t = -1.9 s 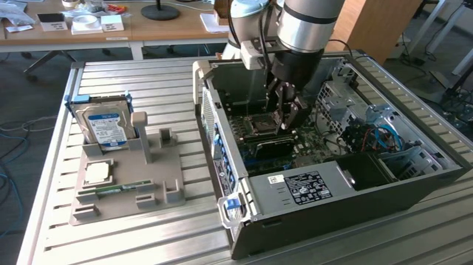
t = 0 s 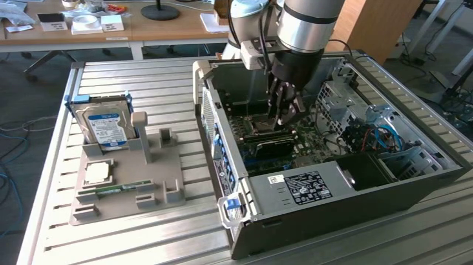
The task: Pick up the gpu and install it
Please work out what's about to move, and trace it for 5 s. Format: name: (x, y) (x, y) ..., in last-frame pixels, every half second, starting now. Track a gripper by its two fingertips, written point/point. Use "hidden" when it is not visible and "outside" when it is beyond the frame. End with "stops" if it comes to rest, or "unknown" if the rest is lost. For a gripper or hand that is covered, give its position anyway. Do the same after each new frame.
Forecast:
gripper: (271, 118)/(277, 130) (272, 121)/(275, 127) (274, 124)/(274, 124) (274, 124)/(274, 124) (273, 126)/(273, 126) (272, 128)/(272, 128) (271, 127)/(271, 127) (270, 129)/(271, 129) (270, 132)/(270, 132) stops

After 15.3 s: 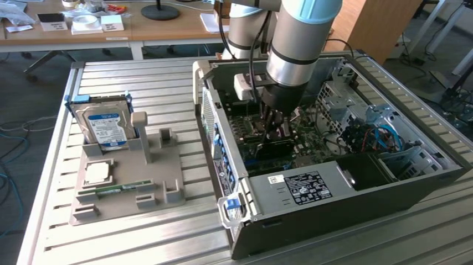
gripper: (266, 141)/(266, 141) (266, 141)/(266, 141) (266, 141)/(266, 141) (266, 141)/(266, 141) (267, 139)/(267, 139) (268, 137)/(268, 137) (268, 135)/(269, 135) (269, 132)/(269, 132) (270, 130)/(270, 131) stops

